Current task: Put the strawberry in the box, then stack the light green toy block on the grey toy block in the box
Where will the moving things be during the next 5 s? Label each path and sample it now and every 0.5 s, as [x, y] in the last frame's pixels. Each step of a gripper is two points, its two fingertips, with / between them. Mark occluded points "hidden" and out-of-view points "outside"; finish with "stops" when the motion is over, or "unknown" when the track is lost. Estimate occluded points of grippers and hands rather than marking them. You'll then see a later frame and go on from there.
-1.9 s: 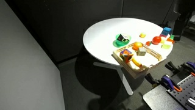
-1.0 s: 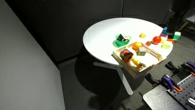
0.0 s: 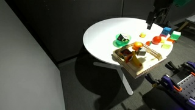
gripper: [158, 24]/[149, 29] [157, 28]/[148, 32] [157, 30]/[148, 34] [157, 30]/[148, 34] [161, 27]/[151, 31] [163, 26]/[153, 29] [159, 30]/[150, 32] [157, 33]/[148, 35] [157, 35]/[148, 37] stops

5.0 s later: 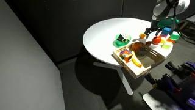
red toy strawberry: [148, 43] [148, 43] [148, 43] [148, 43] [149, 43] [150, 40] [148, 38] [145, 39] [142, 41] [141, 42] [139, 43]
gripper: [156, 36]/[147, 38] [153, 38]/[145, 40] [153, 40]/[146, 43] [153, 42]/[146, 44] [151, 42]/[147, 44] [153, 40]/[149, 41] [152, 37]/[148, 38] [148, 38]/[144, 40] [145, 40]/[141, 42] [145, 41]/[142, 43] [144, 41]/[141, 44]

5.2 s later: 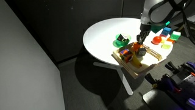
red toy strawberry: [139, 44] [136, 48] [130, 50] stops
gripper: [143, 41]/[139, 44] [142, 42]/[137, 45] [146, 39]/[139, 44] [153, 38]/[144, 41] [158, 38]/[148, 40] [163, 38]/[153, 40] [167, 40]/[156, 41] [170, 42]/[159, 42] [174, 44]/[162, 43] stops

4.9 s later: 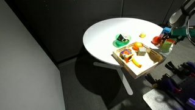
light green toy block: [167, 45] [167, 45] [166, 44] [164, 41] [161, 39] [158, 37] [155, 39] [153, 41] [149, 42] [147, 43] [145, 46]
gripper: [174, 44]/[163, 43] [171, 45]/[164, 44] [169, 44]/[163, 44] [168, 40]/[161, 40] [166, 35]/[160, 36] [162, 34]/[156, 36] [158, 36]/[153, 38] [155, 38]/[151, 41] [152, 39]/[148, 42] [149, 40]/[145, 43] [148, 43]/[144, 46]

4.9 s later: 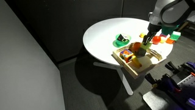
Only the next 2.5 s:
gripper: [149, 42]/[145, 45] [148, 43]/[143, 47] [150, 42]/[143, 46] [150, 38]/[142, 42] [155, 35]/[147, 39] [163, 34]/[155, 39]

